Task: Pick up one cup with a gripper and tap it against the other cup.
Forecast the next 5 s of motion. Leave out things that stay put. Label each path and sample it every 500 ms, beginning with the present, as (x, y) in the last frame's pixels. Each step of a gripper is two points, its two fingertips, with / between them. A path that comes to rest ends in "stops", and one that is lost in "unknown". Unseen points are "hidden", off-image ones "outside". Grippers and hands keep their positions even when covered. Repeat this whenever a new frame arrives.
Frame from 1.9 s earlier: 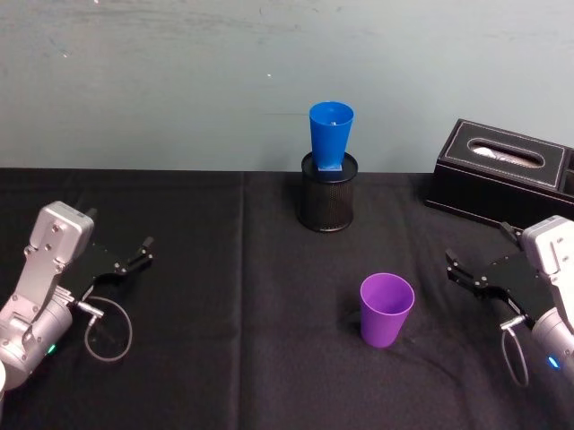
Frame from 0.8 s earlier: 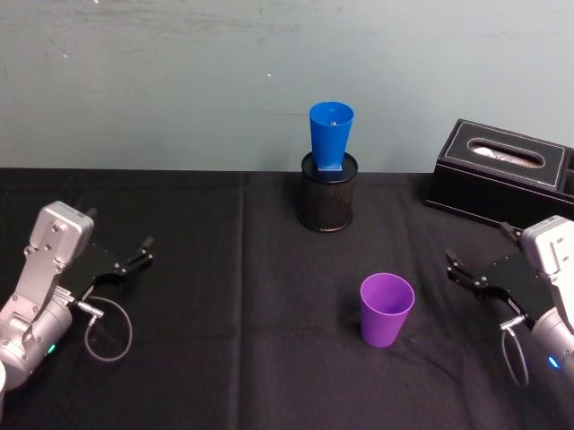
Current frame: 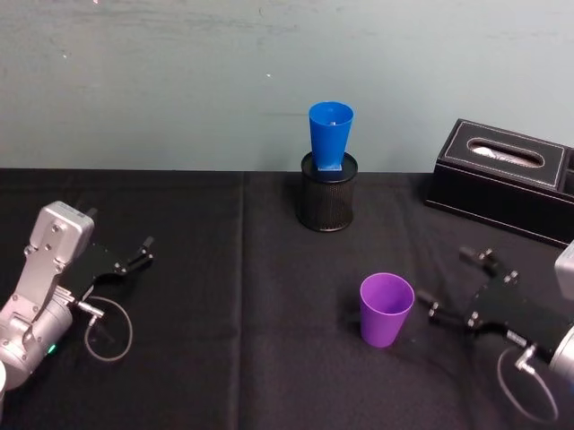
purple plastic cup: (386, 308) (386, 308) (386, 308) (386, 308) (386, 308) (386, 308) (387, 298) (384, 254) (375, 203) (360, 169) (352, 150)
robot's right gripper: (420, 297)/(459, 255) (393, 335)/(424, 291) (372, 329)/(403, 288) (366, 317)/(399, 279) (361, 315)/(393, 277) (362, 313)/(391, 279) (364, 304)/(388, 276) (362, 252)/(388, 225) (351, 201)/(378, 175) (335, 161)/(362, 137) (330, 148)/(357, 127)

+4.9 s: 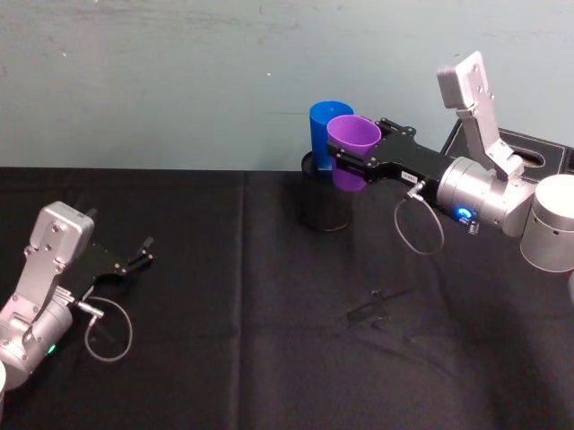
purple plastic cup: (352, 150) (348, 148) (342, 141) (340, 140) stops
robot's right gripper: (330, 149)/(357, 127) (325, 146)/(353, 125) (319, 138)/(347, 118) (317, 136)/(344, 117) (316, 135)/(343, 115) (316, 134)/(343, 115) (316, 135)/(344, 115) (316, 135)/(344, 115) (316, 135)/(344, 115) (316, 135)/(344, 115) (314, 139)/(341, 120)

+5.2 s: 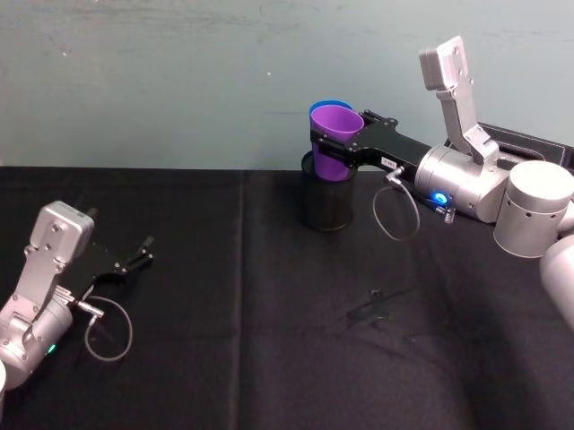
purple plastic cup: (335, 141) (335, 132) (334, 123) (333, 117) (333, 116) (331, 118) (330, 126) (332, 140) (333, 167) (332, 204) (330, 220)
robot's right gripper: (313, 136)/(341, 119) (315, 120)/(343, 103) (310, 114)/(338, 95) (312, 114)/(340, 96) (311, 110)/(340, 93) (309, 113)/(337, 96) (308, 121)/(335, 104) (309, 138)/(336, 118) (311, 165)/(336, 141) (308, 214)/(329, 185) (308, 221)/(328, 192)

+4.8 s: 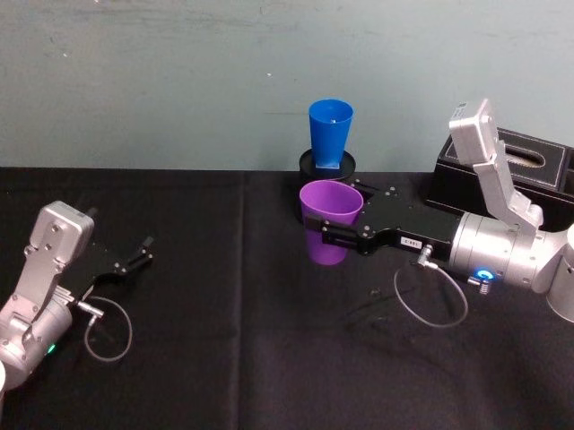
purple plastic cup: (330, 220) (330, 220) (330, 219) (330, 219) (330, 219) (330, 219) (330, 219) (330, 219) (335, 234) (343, 260) (352, 285)
robot's right gripper: (308, 222)/(328, 192) (308, 221)/(329, 191) (308, 220)/(329, 190) (308, 220)/(329, 191) (308, 220)/(329, 191) (308, 220)/(329, 191) (308, 220)/(329, 191) (308, 220)/(329, 191) (308, 220)/(329, 191) (305, 246)/(324, 212) (329, 292)/(347, 254)

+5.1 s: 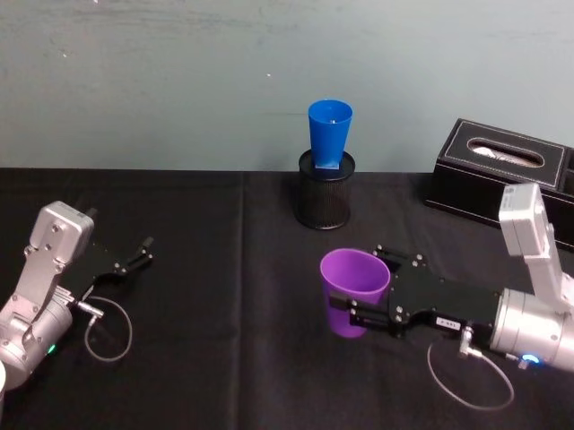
purple plastic cup: (353, 290) (354, 307) (353, 312) (352, 302) (352, 300) (349, 304) (348, 306) stops
robot's right gripper: (332, 301)/(349, 262) (330, 331)/(348, 291) (332, 319)/(352, 282) (331, 308)/(353, 274) (332, 304)/(354, 272) (328, 309)/(350, 278) (327, 311)/(349, 280) (324, 318)/(354, 275) (323, 316)/(353, 273) (332, 266)/(368, 224) (360, 233)/(405, 201)

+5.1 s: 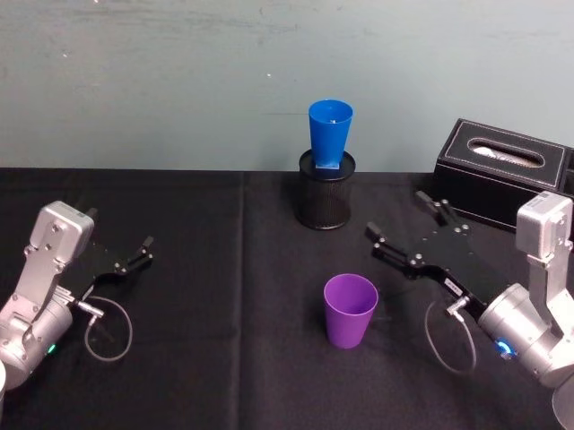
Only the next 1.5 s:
robot's right gripper: (369, 230)/(416, 200) (400, 230)/(454, 215) (394, 248)/(448, 233) (396, 247)/(449, 232)

